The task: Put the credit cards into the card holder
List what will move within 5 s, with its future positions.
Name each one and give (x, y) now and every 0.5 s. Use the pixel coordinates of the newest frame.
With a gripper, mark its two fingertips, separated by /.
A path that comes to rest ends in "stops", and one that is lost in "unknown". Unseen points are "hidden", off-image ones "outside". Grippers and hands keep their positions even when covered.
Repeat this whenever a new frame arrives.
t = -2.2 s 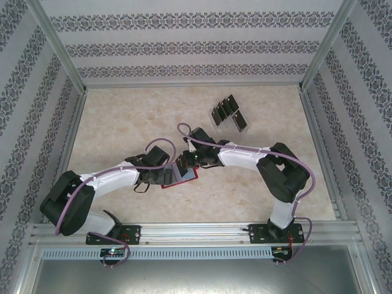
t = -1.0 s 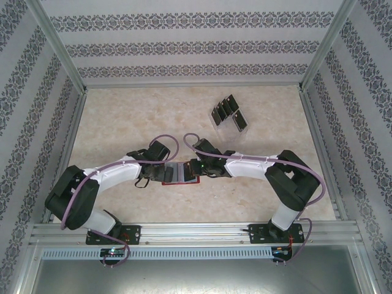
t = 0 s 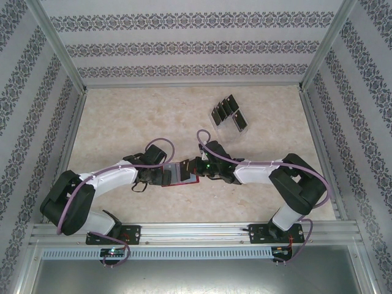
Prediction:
robot's right gripper: (188, 168)/(188, 168) (186, 167)/(186, 167) (186, 166)/(186, 166) (184, 167)/(184, 167) (185, 169)/(185, 169) (185, 171)/(185, 171) (184, 170)/(184, 171) (183, 170)/(184, 170) (181, 171)/(181, 171) (176, 170)/(180, 171) (176, 169)/(182, 171)

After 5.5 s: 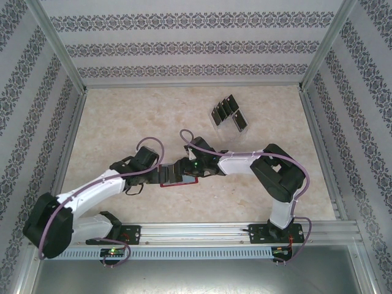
black credit card: (178, 173) (176, 174) (173, 175) (171, 176) (172, 176) (173, 176) (173, 176) (173, 176) (173, 175) (170, 176) (169, 176)
robot's left gripper: (143, 175)/(164, 175) (136, 175)/(157, 170) (141, 175)/(160, 169) (142, 176)/(161, 169) (142, 176)/(161, 169) (143, 174)/(162, 168) (152, 170)/(172, 167) (161, 174)/(182, 174) (161, 174)/(182, 174) (153, 175)/(174, 176) (150, 174)/(171, 176)
robot's right gripper: (175, 171)/(183, 173) (174, 175)/(182, 175) (171, 178)/(181, 176) (169, 179)/(179, 178) (169, 179)/(179, 177) (174, 175)/(185, 173) (191, 170)/(191, 170) (193, 175)/(193, 175) stops

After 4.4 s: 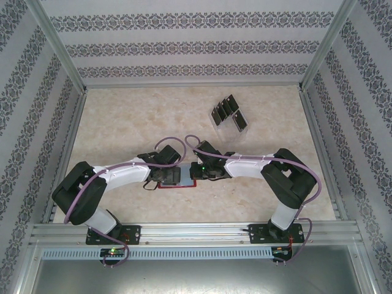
red card holder: (177, 176) (177, 176) (177, 176) (177, 176) (177, 176) (177, 176) (178, 175) (181, 175) (185, 175) stops
robot's left gripper: (153, 175)/(175, 176) (150, 174)/(171, 176) (155, 170)/(176, 172) (156, 171)/(177, 173) (154, 171)/(175, 172) (152, 171)/(173, 171) (154, 167)/(175, 167) (154, 168)/(175, 168) (151, 173)/(172, 173) (150, 178)/(170, 179) (149, 178)/(170, 179)
robot's right gripper: (192, 174)/(192, 174) (192, 175)/(192, 175) (192, 175)/(192, 175) (192, 175)/(192, 175) (192, 175)/(193, 175) (193, 175)/(193, 175) (194, 173)/(194, 173) (206, 171)/(206, 171) (202, 162)/(208, 162) (192, 163)/(200, 162) (191, 168)/(199, 166)

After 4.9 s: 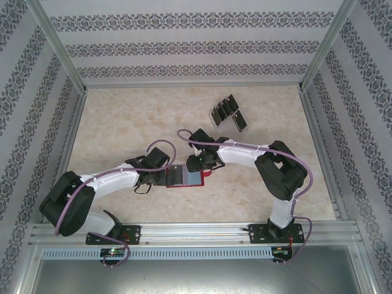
robot's left gripper: (149, 178)/(170, 179) (149, 178)/(170, 179) (149, 178)/(170, 179) (149, 178)/(170, 179) (149, 178)/(170, 179) (145, 175)/(166, 174) (147, 175)/(168, 175) (156, 177)/(176, 179) (160, 181)/(180, 184) stops
robot's right gripper: (191, 168)/(199, 166) (191, 168)/(199, 166) (189, 169)/(195, 167) (184, 169)/(190, 169) (181, 170)/(188, 170) (179, 169)/(185, 169) (174, 171)/(181, 171) (174, 171)/(181, 171) (173, 171)/(180, 171) (173, 171)/(180, 171) (173, 165)/(180, 165)

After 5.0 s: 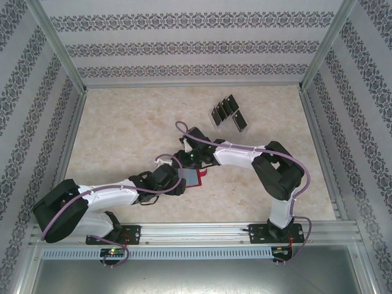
robot's left gripper: (161, 180)/(181, 183) (161, 180)/(181, 183) (161, 180)/(181, 183) (148, 173)/(169, 173) (144, 176)/(166, 175) (152, 175)/(174, 176) (155, 176)/(177, 178) (148, 177)/(169, 178) (146, 178)/(167, 178) (145, 178)/(167, 178) (147, 175)/(169, 175)
robot's right gripper: (173, 164)/(181, 165) (185, 163)/(194, 165) (179, 171)/(188, 172) (166, 168)/(175, 170) (160, 170)/(169, 171) (180, 148)/(187, 150) (192, 177)/(194, 177) (192, 176)/(193, 176) (192, 173)/(196, 174) (212, 121)/(221, 122) (217, 118)/(225, 117)

